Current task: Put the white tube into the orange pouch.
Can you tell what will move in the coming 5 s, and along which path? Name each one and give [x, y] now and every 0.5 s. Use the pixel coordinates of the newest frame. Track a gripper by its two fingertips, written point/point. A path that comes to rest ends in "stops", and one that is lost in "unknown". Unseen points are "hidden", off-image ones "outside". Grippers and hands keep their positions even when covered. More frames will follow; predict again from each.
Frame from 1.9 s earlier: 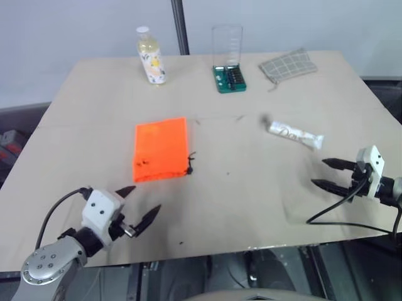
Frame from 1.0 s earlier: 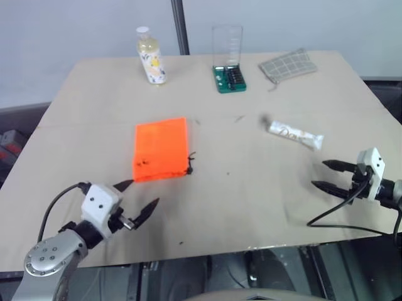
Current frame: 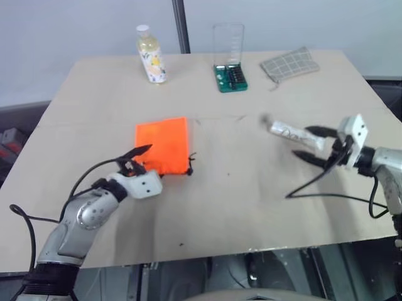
orange drawstring pouch: [161, 149] [161, 147] [160, 148] [161, 147] [165, 144] [170, 142] [172, 139] [175, 135] stops
white tube: [295, 135] [295, 135] [295, 135] [294, 135] [297, 134] [243, 154] [208, 167] [205, 162] [214, 168] [209, 160] [211, 156]
left gripper: [152, 145]/[158, 172] [158, 157]/[159, 169] [156, 155]/[156, 164] [171, 137]/[172, 142] [179, 136]/[180, 139] [189, 132]/[190, 136] [196, 131]/[197, 134] [196, 136]/[197, 140] [188, 136]/[189, 139] [192, 138]/[193, 141] [192, 142]/[193, 145]
right gripper: [305, 128]/[291, 151] [281, 143]/[275, 169] [281, 134]/[271, 159] [296, 126]/[281, 143] [302, 133]/[296, 141] [251, 152]/[244, 162] [216, 167]/[210, 175] [211, 160]/[205, 168] [220, 166]/[213, 175] [215, 159]/[208, 167] [217, 155]/[211, 163]

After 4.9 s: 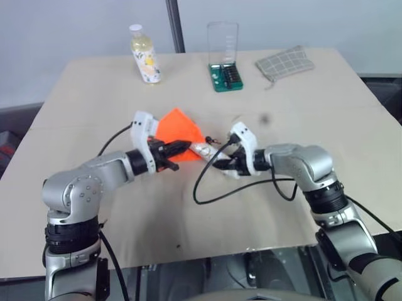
orange drawstring pouch: [175, 136] [179, 138] [183, 140] [183, 140] [185, 141] [189, 143] [190, 145] [191, 147] [190, 148] [190, 149] [190, 144]
white tube: [212, 157] [204, 152] [196, 146] [196, 145] [197, 145] [198, 145] hidden hidden hidden hidden hidden
left gripper: [190, 142]/[191, 144] [199, 143]/[200, 147] [209, 145]/[210, 149] [210, 143]/[211, 147] [210, 142]/[211, 145] [210, 143]/[211, 146] [210, 150]/[211, 153] [212, 161]/[213, 163] [210, 165]/[211, 167] [210, 166]/[210, 169] [208, 146]/[216, 154]
right gripper: [219, 156]/[212, 164] [211, 150]/[206, 159] [204, 145]/[201, 153] [208, 141]/[202, 153] [224, 138]/[213, 154] [240, 136]/[228, 152] [242, 137]/[231, 152] [246, 134]/[232, 146] [233, 141]/[226, 148] [229, 142]/[226, 146] [230, 116]/[229, 119]

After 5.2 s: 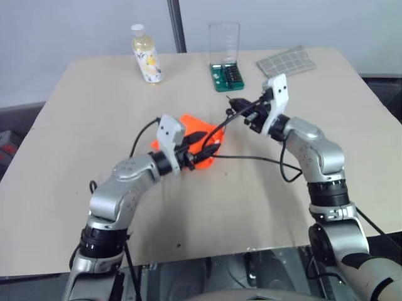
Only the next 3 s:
orange drawstring pouch: [190, 141] [192, 140] [193, 139] [194, 138] [195, 136] [200, 139] [200, 139]
left gripper: [207, 133]/[220, 144] [211, 104]/[225, 118] [218, 91]/[230, 105] [219, 99]/[226, 106] [218, 108]/[223, 112] [207, 132]/[219, 145] [155, 169]/[173, 184]
right gripper: [231, 100]/[229, 102] [225, 92]/[224, 94] [218, 85]/[216, 88] [225, 61]/[224, 64] [250, 0]/[249, 2] outside [297, 135]/[286, 145]

